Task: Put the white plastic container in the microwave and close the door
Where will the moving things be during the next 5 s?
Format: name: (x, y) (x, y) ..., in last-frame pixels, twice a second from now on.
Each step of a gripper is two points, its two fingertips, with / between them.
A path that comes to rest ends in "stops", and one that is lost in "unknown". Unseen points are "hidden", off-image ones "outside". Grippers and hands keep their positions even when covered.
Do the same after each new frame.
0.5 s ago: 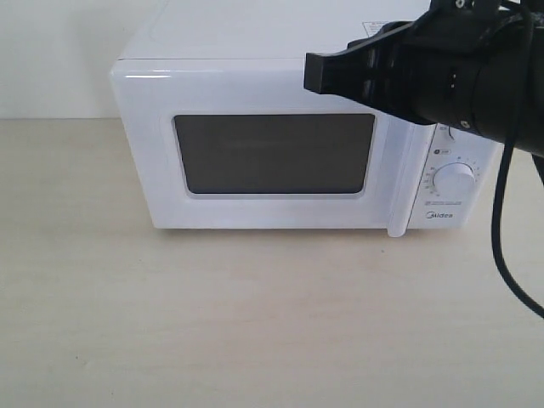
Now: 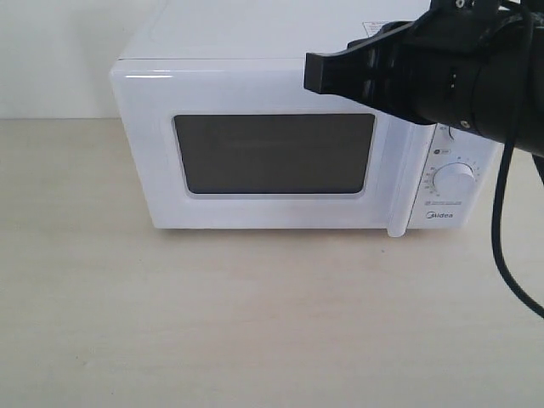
robot's right gripper: (352, 52)/(352, 52) (351, 53)/(351, 53) (351, 53)/(351, 53) outside outside outside outside outside outside stops

